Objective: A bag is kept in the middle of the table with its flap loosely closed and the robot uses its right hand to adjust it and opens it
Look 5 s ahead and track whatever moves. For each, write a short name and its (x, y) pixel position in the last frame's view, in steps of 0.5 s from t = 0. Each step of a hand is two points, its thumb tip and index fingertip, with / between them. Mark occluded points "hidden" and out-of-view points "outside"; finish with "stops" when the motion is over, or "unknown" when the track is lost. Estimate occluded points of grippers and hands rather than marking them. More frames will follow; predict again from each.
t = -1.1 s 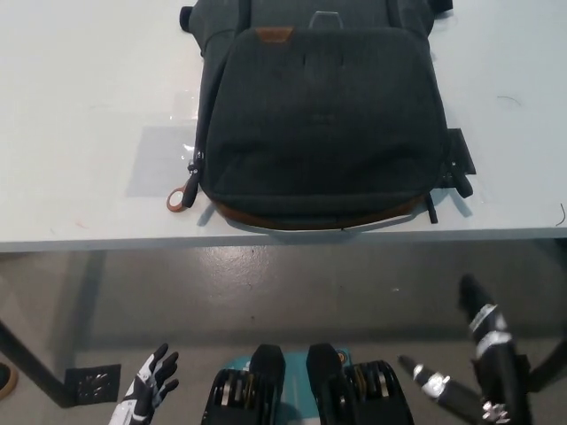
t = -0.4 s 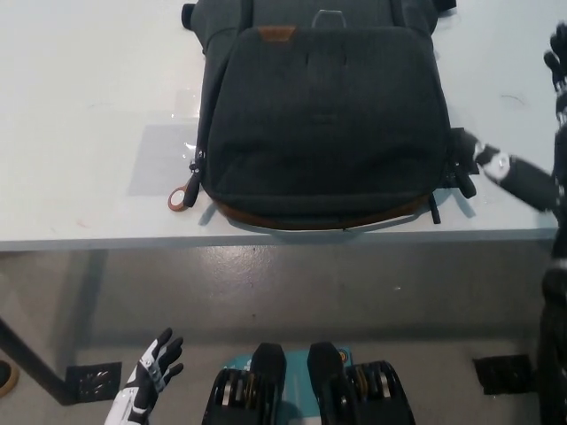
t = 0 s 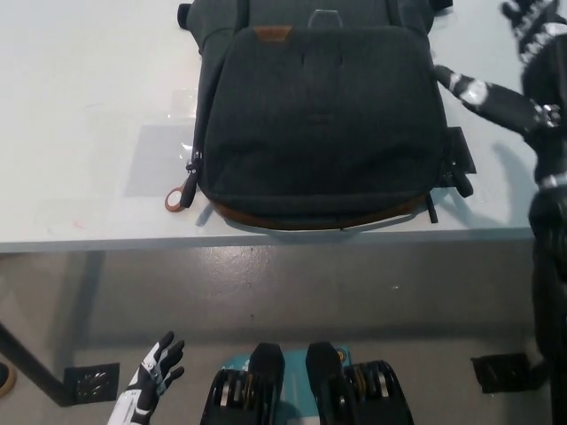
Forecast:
dark grey backpack with flap: (321, 110) (321, 110) (321, 110) (321, 110) (321, 110) (322, 110) (322, 120) (312, 152) (310, 181) stops
left robot hand: (183, 370)/(183, 343) (185, 382)/(186, 354) (183, 386)/(184, 358) (183, 382)/(185, 354) (183, 382)/(185, 354) (183, 346)/(184, 320) (183, 342)/(183, 315) (179, 339)/(182, 312) (171, 328)/(173, 301) (162, 320)/(164, 293) (158, 332)/(160, 305)
right robot hand: (436, 70)/(505, 8) (380, 36)/(411, 7) (358, 67)/(377, 19) (374, 60)/(376, 21) (399, 53)/(376, 25) (418, 89)/(391, 61) (423, 158)/(392, 119) (387, 293)/(367, 236) (378, 400)/(360, 319) (408, 423)/(400, 356) (428, 416)/(448, 351)

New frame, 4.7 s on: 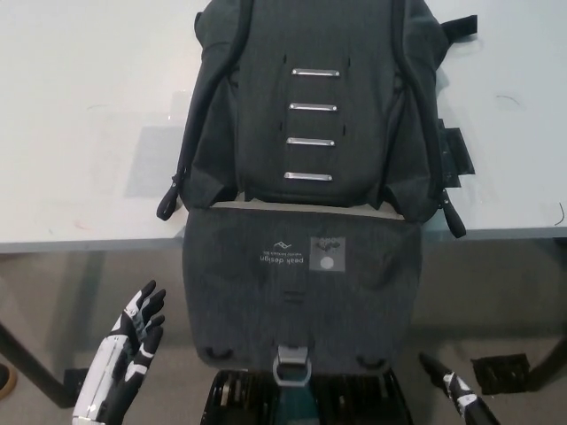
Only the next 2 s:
left robot hand: (162, 318)/(164, 291) (156, 341)/(157, 314) (152, 355)/(153, 327) (151, 358)/(152, 330) (151, 363)/(151, 336)
right robot hand: (420, 423)/(422, 357) (434, 410)/(466, 347) (444, 401)/(494, 342) (448, 402)/(498, 343) (449, 404)/(499, 345)

